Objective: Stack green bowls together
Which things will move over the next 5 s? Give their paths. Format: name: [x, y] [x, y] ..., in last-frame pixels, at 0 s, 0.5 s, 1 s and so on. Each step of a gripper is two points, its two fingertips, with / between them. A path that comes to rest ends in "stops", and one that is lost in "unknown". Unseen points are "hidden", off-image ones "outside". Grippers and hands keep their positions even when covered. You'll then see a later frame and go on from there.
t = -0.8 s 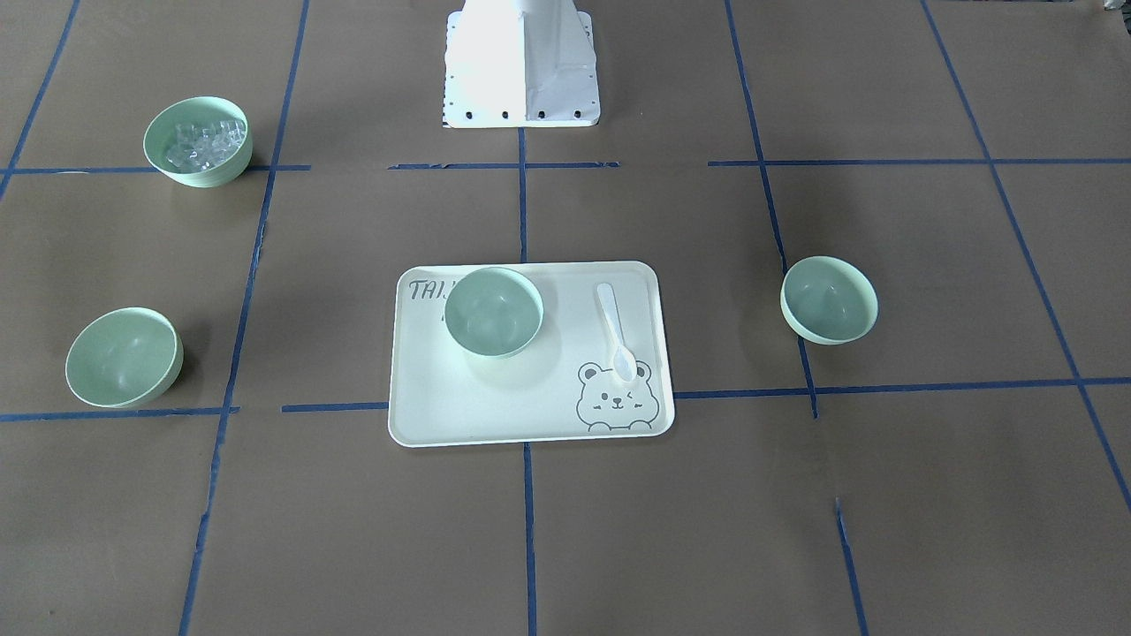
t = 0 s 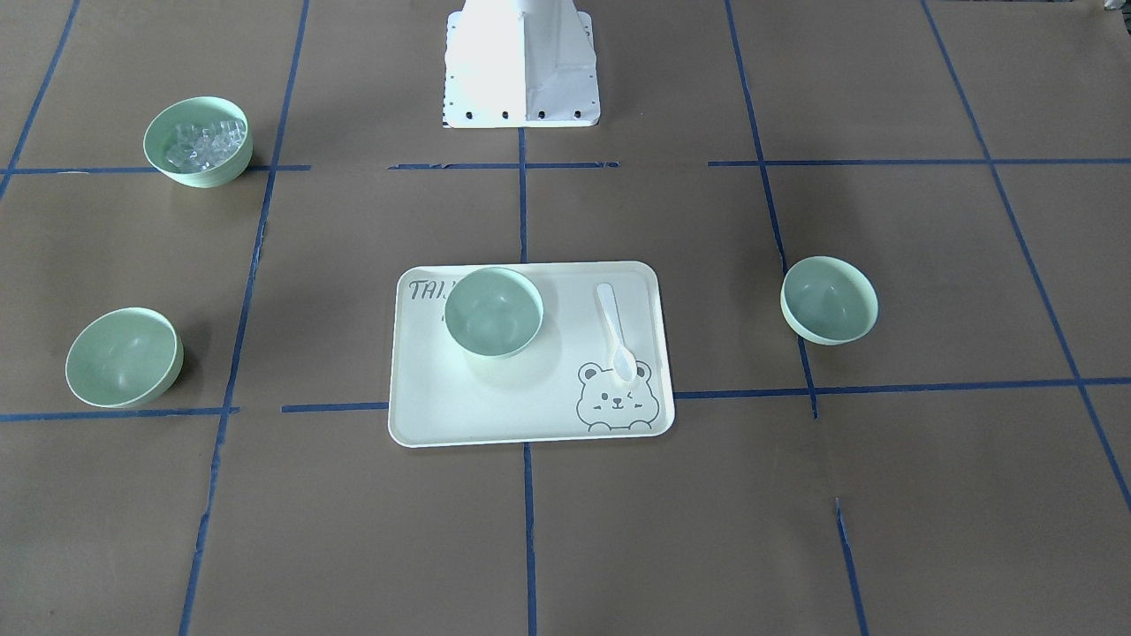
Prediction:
empty green bowl: [829, 300] [829, 300] [829, 300] [829, 300] [829, 300] [829, 300] [790, 305] [748, 309] [689, 306] [621, 299] [553, 291]
robot's left gripper: outside [1122, 275]/[1056, 247] [1032, 280]/[971, 262] [961, 297]/[900, 290] [908, 305]/[851, 299] [884, 312]/[847, 309] [844, 313]/[842, 312] [791, 318]/[788, 318] [720, 315]/[717, 314] [671, 303]/[668, 303] [608, 289]/[605, 289]
robot's right gripper: outside outside outside outside outside outside [48, 306]/outside [77, 334]/[5, 352] [105, 354]/[36, 371] [112, 361]/[53, 375] [97, 368]/[87, 370]

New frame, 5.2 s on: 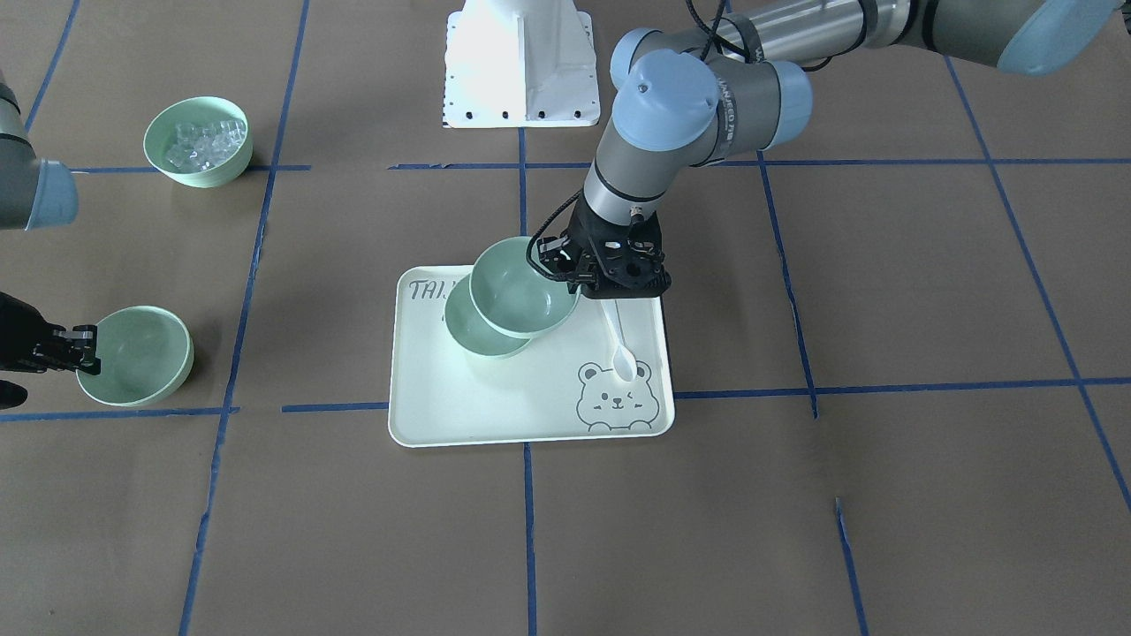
empty green bowl: [523, 288] [498, 297] [490, 304] stops
empty green bowl: [134, 355] [157, 348] [197, 342] [267, 331] [411, 297] [438, 298] [465, 299] [486, 300] stops
robot's left gripper: [576, 289]/[573, 289] [541, 295]/[538, 294] [545, 307]/[533, 307] [610, 298]/[548, 291] [748, 292]/[676, 276] [784, 295]/[710, 280] [786, 294]/[712, 278] [793, 296]/[720, 282] [919, 310]/[841, 292] outside/[1061, 290] outside
robot's right gripper: [97, 367]/[93, 368] [121, 361]/[117, 361] [141, 349]/[138, 349] [233, 341]/[230, 342] [377, 301]/[374, 301] [429, 290]/[426, 290] [443, 289]/[440, 289] [459, 298]/[422, 298] [341, 329]/[279, 326] [123, 347]/[52, 355] outside

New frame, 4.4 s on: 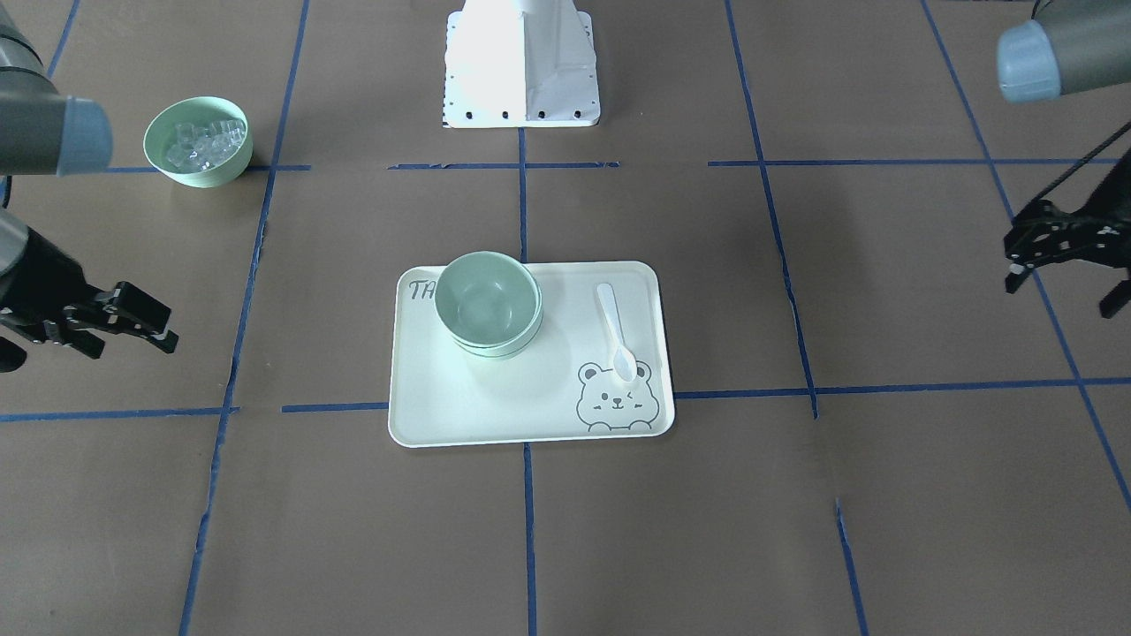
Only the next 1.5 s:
robot's left gripper: [1092, 314]/[1005, 290] outside outside outside
robot's right gripper: [177, 346]/[110, 351] outside outside outside

